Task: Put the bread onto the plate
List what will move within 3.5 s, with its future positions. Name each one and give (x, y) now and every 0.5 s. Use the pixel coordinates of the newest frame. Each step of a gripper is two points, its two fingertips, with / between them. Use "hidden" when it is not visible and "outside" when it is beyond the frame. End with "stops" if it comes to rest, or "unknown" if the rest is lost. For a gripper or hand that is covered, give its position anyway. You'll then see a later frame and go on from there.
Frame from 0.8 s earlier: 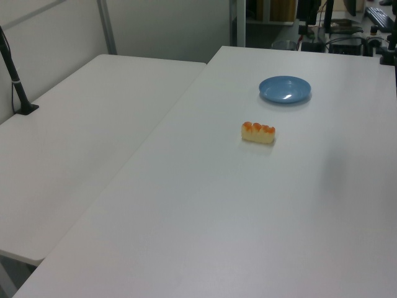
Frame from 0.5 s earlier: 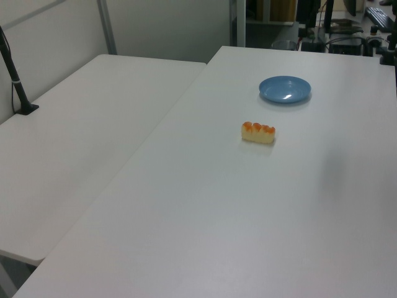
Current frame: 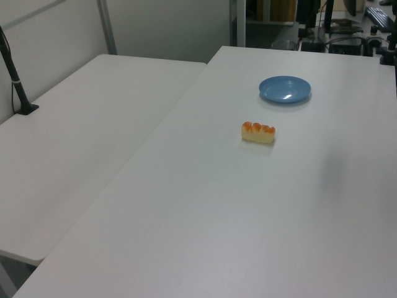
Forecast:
golden bread loaf: (258, 133) (258, 133) (258, 133) (258, 132) (258, 123) (266, 102) (281, 79) (283, 85)
gripper: (311, 28)/(303, 37) (295, 37)/(286, 47) (260, 84)/(251, 95) (257, 122)/(250, 136) (257, 130)/(255, 133) (264, 92)/(264, 94) (282, 75)/(281, 76) (285, 74)/(280, 82)

